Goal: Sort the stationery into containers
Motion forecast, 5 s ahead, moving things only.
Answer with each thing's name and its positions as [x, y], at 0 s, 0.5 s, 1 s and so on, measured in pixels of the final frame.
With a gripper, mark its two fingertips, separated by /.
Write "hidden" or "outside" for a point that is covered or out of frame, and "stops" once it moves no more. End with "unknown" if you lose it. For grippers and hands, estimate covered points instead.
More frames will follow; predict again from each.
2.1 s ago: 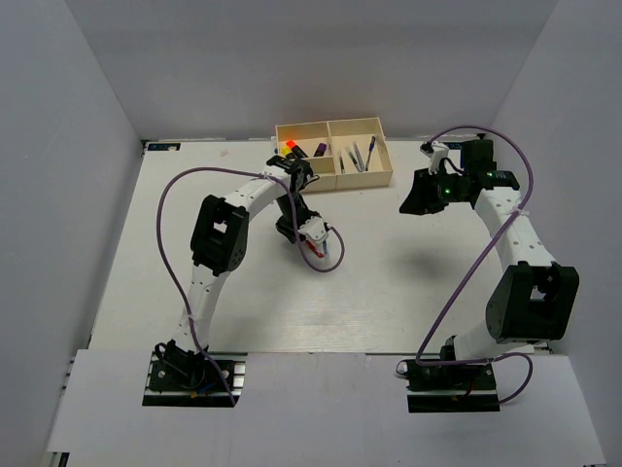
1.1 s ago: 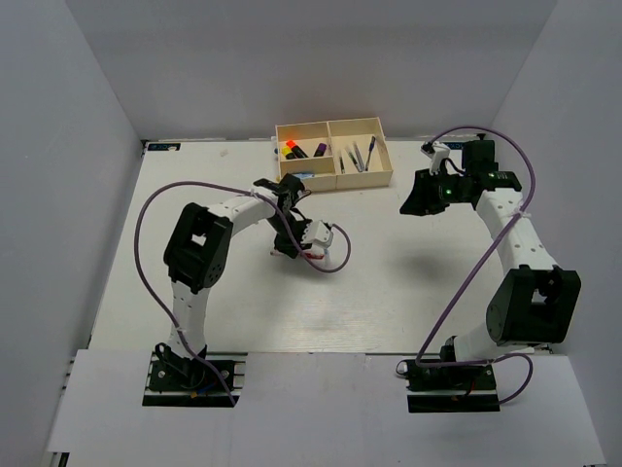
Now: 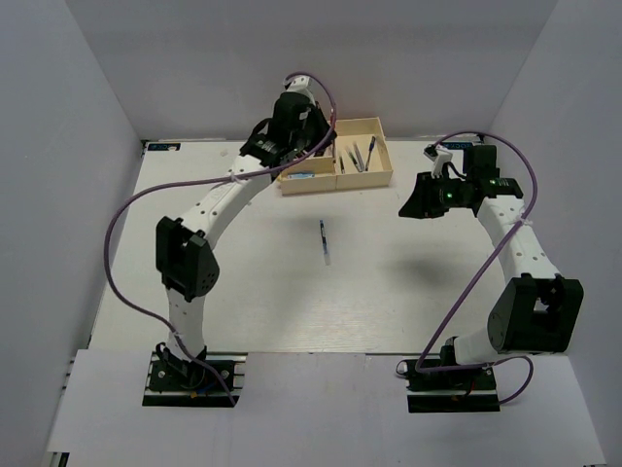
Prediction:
red pen: [333, 135] [347, 135] hidden hidden hidden hidden [361, 153] [368, 157] stops
robot's left gripper: [334, 135]/[335, 135] [345, 137]/[345, 137] [346, 141]/[347, 141] [348, 142]/[348, 142] [350, 150]/[350, 150] [351, 153]/[352, 153] [345, 139]/[355, 139] [263, 102]/[286, 97] [233, 163]/[264, 166] [227, 167]/[256, 166] [223, 169]/[250, 164]
robot's right gripper: [399, 213]/[404, 212] [400, 221]/[405, 221] [400, 226]/[405, 226] [400, 228]/[405, 228] [401, 228]/[406, 228] [401, 230]/[405, 230] [401, 230]/[405, 230] [372, 236]/[376, 235] [328, 227]/[331, 219] [321, 217]/[327, 205] [322, 241]/[335, 231]

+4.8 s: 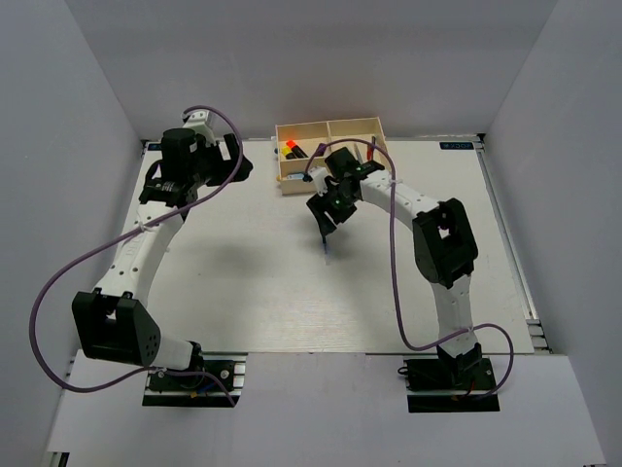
blue pen with clear cap: [325, 242] [325, 242] [343, 262] hidden hidden [336, 228] [336, 228] [336, 228] [335, 228] [343, 229] [366, 121]
robot's left gripper: [223, 168]/[251, 165] [224, 172]/[251, 166] [226, 175]/[253, 170] [233, 181]/[259, 176] [236, 189]/[260, 183] [238, 192]/[262, 188] [275, 199]/[291, 202] [325, 225]/[339, 231] [331, 230]/[336, 234] [342, 237]/[342, 237] [371, 118]/[373, 118]
robot's right gripper: [322, 234]/[335, 223] [320, 245]/[331, 237] [336, 254]/[337, 253] [367, 273]/[366, 272] [344, 241]/[343, 240] [347, 232]/[333, 217] [351, 213]/[345, 188] [387, 248]/[411, 233] [396, 247]/[422, 240] [402, 245]/[428, 242] [411, 232]/[435, 235]

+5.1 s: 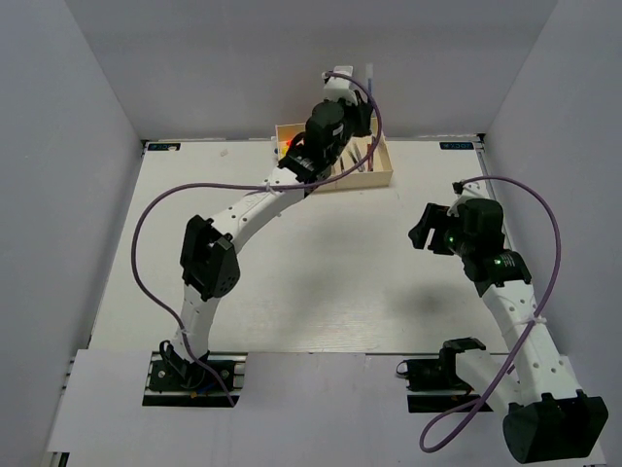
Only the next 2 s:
blue pen with clear cap: [370, 97] hidden hidden hidden [359, 158]
robot's left gripper: [370, 106]/[371, 106] [369, 147]/[370, 147] [356, 152]/[357, 152] [352, 154]/[360, 154] [336, 135]/[363, 136]

